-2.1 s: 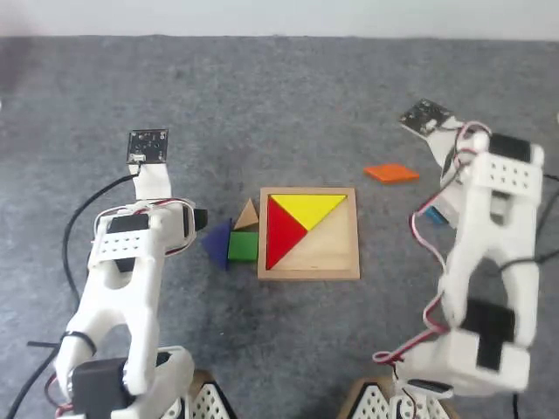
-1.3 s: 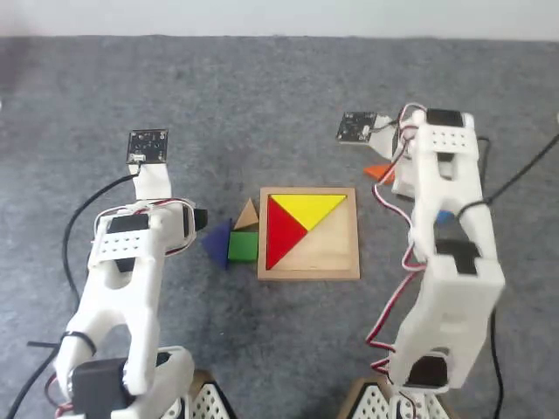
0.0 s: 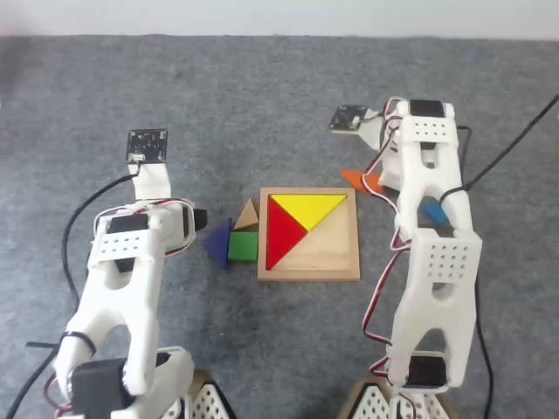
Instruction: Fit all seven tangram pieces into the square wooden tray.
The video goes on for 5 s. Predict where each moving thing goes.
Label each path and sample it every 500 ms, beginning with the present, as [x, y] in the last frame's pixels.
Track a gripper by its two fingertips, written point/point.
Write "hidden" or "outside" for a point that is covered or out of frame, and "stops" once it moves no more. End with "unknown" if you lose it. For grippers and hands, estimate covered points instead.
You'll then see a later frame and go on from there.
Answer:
orange parallelogram: [366, 181] [372, 180] [376, 181] [380, 182] hidden [360, 224] [347, 235] [330, 247] [324, 253] [333, 247] [331, 246]
right gripper: [395, 169]/[389, 193] [371, 168]/[366, 190] [376, 171]/[370, 192] [381, 173]/[375, 194] [383, 179]/[373, 196] [367, 205]/[351, 217] [351, 223]/[333, 233] [336, 237]/[316, 248] [330, 242]/[310, 253] [338, 233]/[319, 243] [336, 236]/[317, 246]

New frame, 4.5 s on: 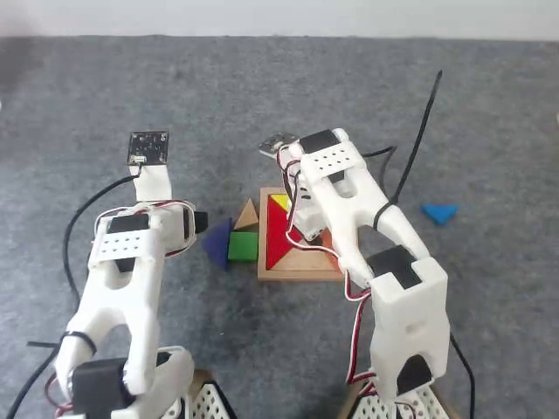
orange parallelogram: [333, 247] [331, 246] [330, 246] [328, 245] [352, 233] [366, 226] hidden hidden [367, 229] [367, 225] [365, 217]
square wooden tray: [308, 233] [308, 233] [308, 233] [308, 233] [324, 228] [334, 225] stops
large red triangle: [282, 231] [282, 231] [282, 231] [282, 231] [298, 228] [307, 225] stops
large yellow triangle: [308, 208] [308, 208] [308, 208] [308, 208] [321, 202] [329, 199] stops
right gripper: [338, 233]/[319, 243] [336, 236]/[317, 246] [334, 239]/[315, 250] [332, 242]/[313, 253] [344, 223]/[325, 234] [353, 214]/[334, 224] [357, 217]/[340, 228] [362, 222]/[347, 234] [373, 223]/[357, 236] [381, 214]/[365, 225] [381, 206]/[366, 218]

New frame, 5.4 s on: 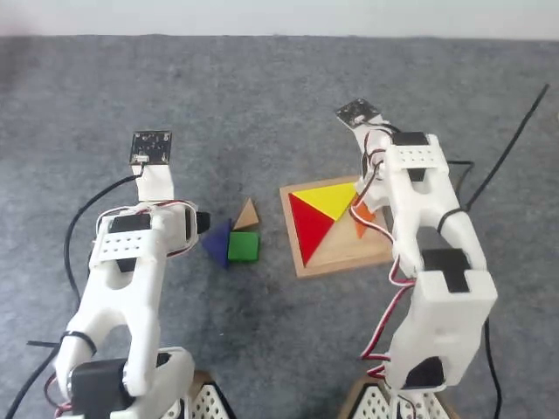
green square: [244, 246] [244, 246] [244, 246] [244, 246] [245, 243] [248, 242] [252, 241] [252, 240] [253, 236] [254, 233] [256, 223]
left gripper: [159, 248]/[166, 248] [159, 248]/[166, 248] [166, 246]/[175, 250] [201, 237]/[222, 259] [222, 230]/[235, 259] [239, 225]/[245, 260] [245, 224]/[250, 256] [245, 221]/[251, 249] [247, 219]/[254, 246] [248, 217]/[256, 244] [257, 210]/[267, 238]
right gripper: [381, 200]/[367, 211] [412, 195]/[397, 207] [434, 237]/[420, 248] [431, 281]/[418, 289] [435, 290]/[422, 295] [436, 296]/[424, 299] stops

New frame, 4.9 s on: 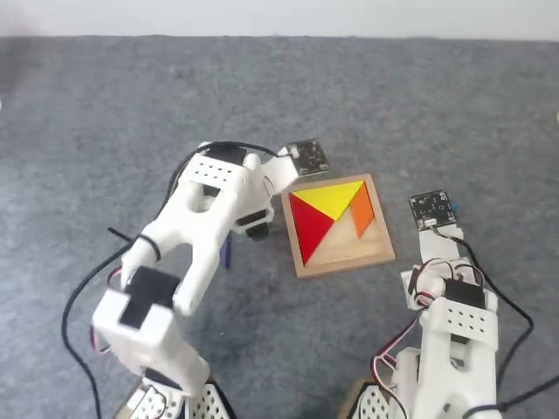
green square: [256, 223] hidden hidden hidden [336, 241] [338, 245] [339, 247] [340, 246] [340, 246] [342, 247] [346, 248]
left gripper: [251, 209]/[259, 237] [276, 213]/[288, 239] [302, 217]/[317, 240] [325, 221]/[343, 243] [329, 230]/[348, 253] [329, 232]/[352, 257] [326, 221]/[350, 245] [320, 198]/[344, 217] [312, 204]/[335, 223] [315, 213]/[338, 233] [330, 224]/[352, 244]

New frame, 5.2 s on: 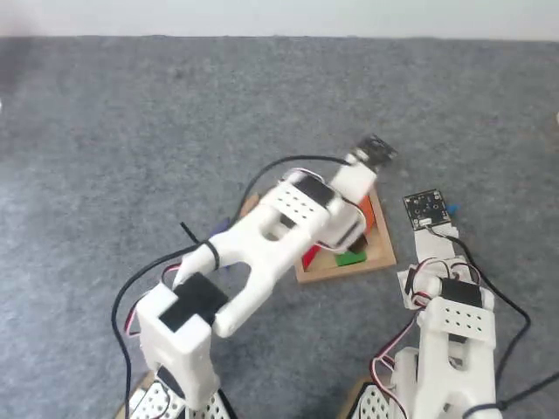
left gripper: [336, 229]/[358, 250] [341, 237]/[363, 259] [332, 230]/[350, 250] [325, 217]/[345, 235] [319, 204]/[340, 220] [266, 189]/[293, 198] [237, 195]/[266, 203] [240, 204]/[268, 213] [242, 205]/[266, 214] [262, 193]/[287, 204] [242, 204]/[274, 217]
right gripper: [431, 297]/[419, 300] [431, 297]/[419, 300] [431, 297]/[419, 300] [431, 297]/[419, 300] [431, 297]/[419, 300] [439, 298]/[427, 301] stops

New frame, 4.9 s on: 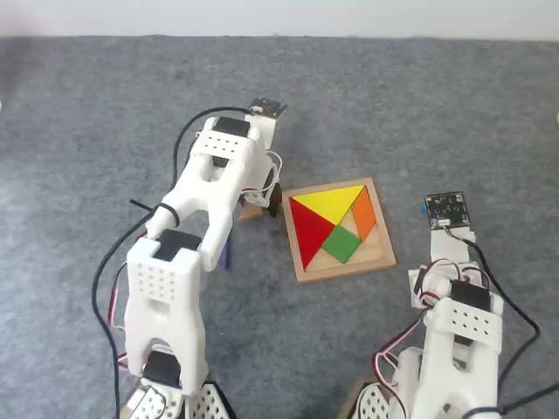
small tan triangle: [252, 209] [254, 210] [253, 205] [249, 199] [245, 204] [246, 206] [248, 207] [258, 201] [293, 202] [335, 223] [334, 229]
left gripper: [242, 203]/[274, 216] [243, 207]/[271, 220] [243, 203]/[267, 215] [243, 193]/[267, 203] [241, 193]/[269, 204] [235, 204]/[262, 215] [238, 204]/[263, 216] [250, 198]/[273, 209] [285, 201]/[307, 214] [327, 216]/[350, 235] [286, 202]/[315, 217]
right gripper: [440, 299]/[428, 300] [439, 299]/[427, 300] [439, 299]/[427, 300] [439, 299]/[427, 300] [439, 299]/[427, 300] [439, 299]/[427, 300] [439, 299]/[427, 300] [439, 299]/[427, 300] [439, 299]/[427, 300] [439, 299]/[427, 300] [430, 281]/[418, 285]

